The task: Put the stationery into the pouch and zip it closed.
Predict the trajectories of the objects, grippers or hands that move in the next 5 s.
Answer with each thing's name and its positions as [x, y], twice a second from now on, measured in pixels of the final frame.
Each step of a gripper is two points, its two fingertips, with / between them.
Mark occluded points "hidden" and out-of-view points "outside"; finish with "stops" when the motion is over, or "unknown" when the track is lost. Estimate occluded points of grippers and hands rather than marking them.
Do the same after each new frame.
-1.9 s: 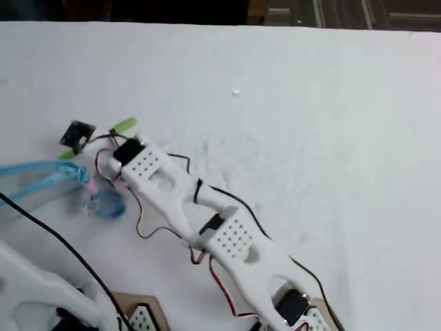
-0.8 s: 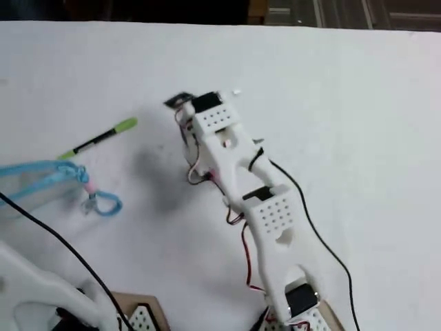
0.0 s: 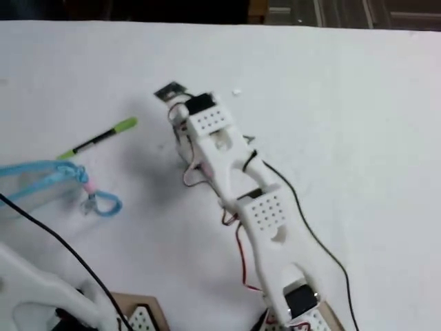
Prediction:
pink eraser: [208, 169] hidden [42, 111] [77, 120] [56, 141] [39, 139] [59, 141] [51, 160] [34, 166] hidden hidden
right gripper: [201, 174]/[217, 161] [102, 103]/[118, 92] [24, 114]/[48, 100] [59, 123]/[84, 106] [40, 143]/[61, 127] [20, 137]/[39, 122] [43, 141]/[59, 124] [34, 162]/[47, 142] [19, 169]/[37, 144] [21, 172]/[54, 133] [43, 162]/[73, 121]

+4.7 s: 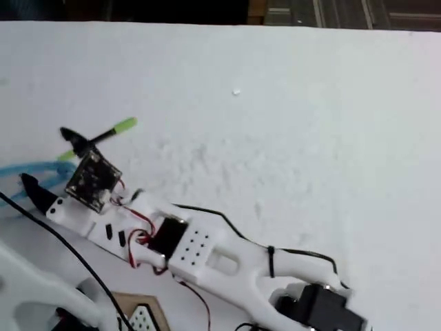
green and black pen: [98, 139] [98, 139] [98, 139] [100, 142] [109, 148] [109, 148] [109, 148] [109, 148] [109, 148] [120, 144] [151, 147]
right gripper: [22, 174]/[61, 128] [58, 154]/[81, 117] [93, 135]/[101, 106] [118, 146]/[121, 125] [140, 157]/[155, 138] [136, 147]/[152, 131] [134, 168]/[145, 150] [140, 154]/[153, 139] [130, 156]/[140, 143] [134, 159]/[141, 149] [162, 162]/[170, 155]

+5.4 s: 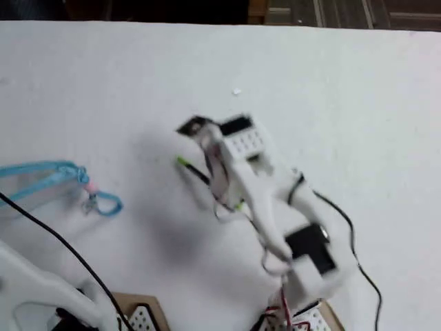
green and black pen: [210, 183] [207, 196] [204, 209] [201, 222] [199, 216] [165, 150] [82, 119] [116, 172] [146, 205] [84, 180] [41, 181]
right gripper: [216, 196]/[224, 189] [203, 196]/[211, 190] [190, 197]/[199, 190] [178, 197]/[186, 191] [166, 187]/[175, 181] [138, 121]/[147, 113] [68, 78]/[81, 68] [106, 140]/[119, 126] [144, 182]/[155, 168] [85, 163]/[94, 149] [37, 174]/[45, 159]

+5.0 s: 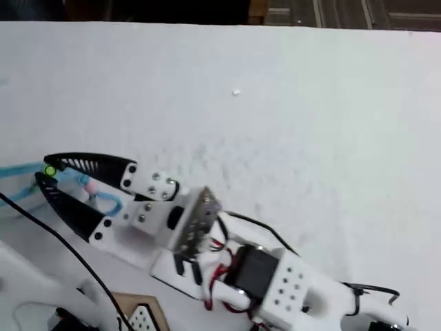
green and black pen: [41, 181] [41, 183] [41, 185] [38, 180] [38, 180] [39, 180] [43, 176] [68, 155] [92, 134] hidden hidden
clear pouch with blue zipper: [36, 192] [35, 194] [33, 197] [35, 193] [36, 193] [36, 192] [41, 189] [66, 174] [92, 158] [111, 163] [126, 182]
left gripper: outside outside outside outside outside outside outside outside [38, 132]/[44, 143] [28, 143]/[41, 143] [10, 161]/[37, 144]
right gripper: [37, 174]/[45, 159] [33, 185]/[46, 156] [30, 195]/[46, 154] [53, 218]/[69, 169] [95, 221]/[115, 169] [97, 211]/[116, 171] [93, 187]/[110, 161] [101, 120]/[118, 103] [110, 53]/[126, 46] [100, 19]/[114, 17] [77, 8]/[90, 6]

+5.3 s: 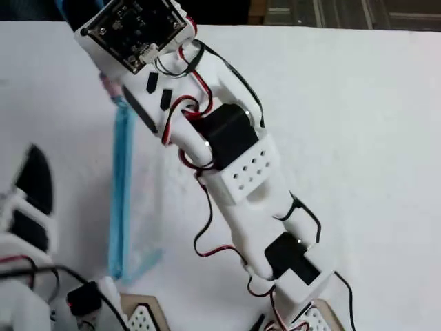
pink eraser: hidden hidden hidden hidden hidden hidden [121, 209] [121, 205] [118, 206] [114, 200] hidden
green and black pen: hidden hidden hidden hidden hidden hidden [147, 190] [150, 183] [144, 185] [139, 173] [156, 149]
clear pouch with blue zipper: [134, 193] [135, 193] [136, 194] [137, 197] [137, 197] [125, 200] [112, 203] [112, 193] [102, 193] [100, 179] [136, 160]
left gripper: [0, 172]/[34, 145] [44, 156]/[89, 138] [85, 138]/[136, 126] [99, 129]/[133, 120] [110, 143]/[137, 140] [88, 157]/[114, 153] [67, 170]/[90, 166] [69, 167]/[92, 163] [59, 177]/[81, 172] [58, 164]/[80, 158] [106, 111]/[128, 111]
right gripper: [63, 1]/[76, 0] [66, 3]/[78, 0] [69, 2]/[80, 0] [73, 0]/[85, 0] [89, 0]/[101, 0] [141, 1]/[152, 0] [192, 2]/[203, 0] [228, 2]/[238, 0] [229, 8]/[239, 1] [184, 21]/[195, 12] [194, 46]/[208, 35]

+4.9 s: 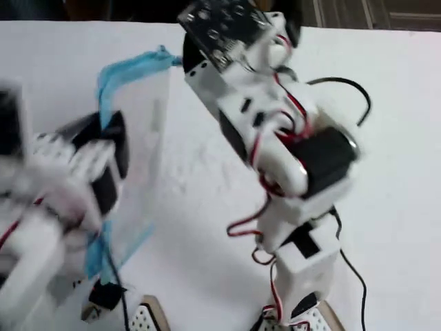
pink eraser: hidden hidden [198, 130] [202, 130] [207, 132] [212, 132] stops
green and black pen: [154, 148] [166, 150] [179, 153] [184, 151] [186, 149] stops
clear pouch with blue zipper: [130, 162] [161, 150] [192, 138] [204, 138] [211, 142] [216, 144] stops
left gripper: [101, 112]/[119, 111] [130, 109]/[161, 109] [159, 105]/[203, 107] [150, 136]/[187, 139] [131, 175]/[157, 180] [116, 208]/[133, 213] [115, 212]/[133, 217] [115, 216]/[132, 222] stops
right gripper: [185, 45]/[197, 33] [227, 53]/[253, 41] [269, 60]/[309, 48] [272, 109]/[306, 98] [266, 167]/[288, 158] [261, 215]/[274, 208] [262, 223]/[274, 215] [262, 231]/[274, 222] [263, 238]/[274, 228] stops

